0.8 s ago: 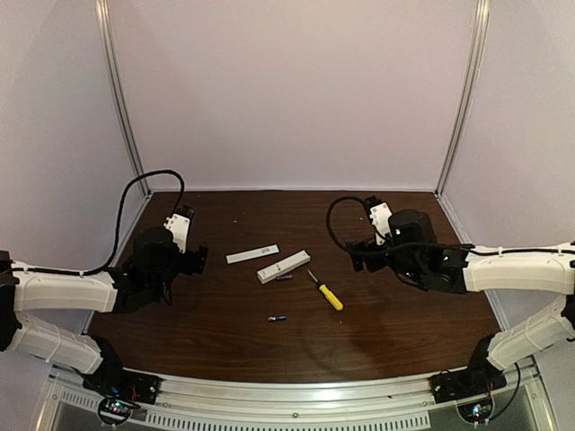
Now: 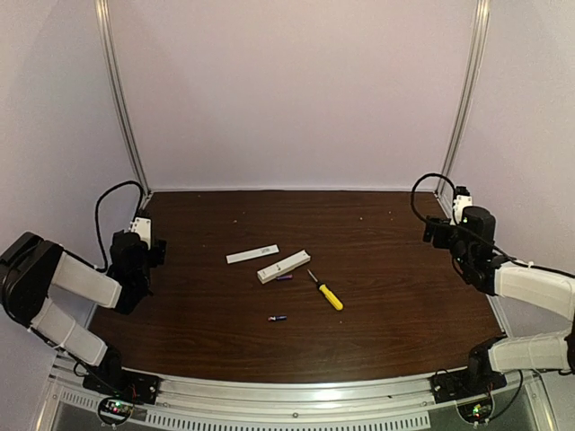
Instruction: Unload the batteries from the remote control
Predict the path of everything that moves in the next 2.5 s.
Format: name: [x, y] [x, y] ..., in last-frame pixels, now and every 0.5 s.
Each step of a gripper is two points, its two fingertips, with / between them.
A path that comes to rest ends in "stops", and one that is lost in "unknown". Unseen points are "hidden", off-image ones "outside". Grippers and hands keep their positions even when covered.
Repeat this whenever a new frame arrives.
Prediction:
right gripper: [427, 216]/[433, 216] [431, 227]/[437, 227] [429, 229]/[435, 231] [426, 227]/[432, 232] stops

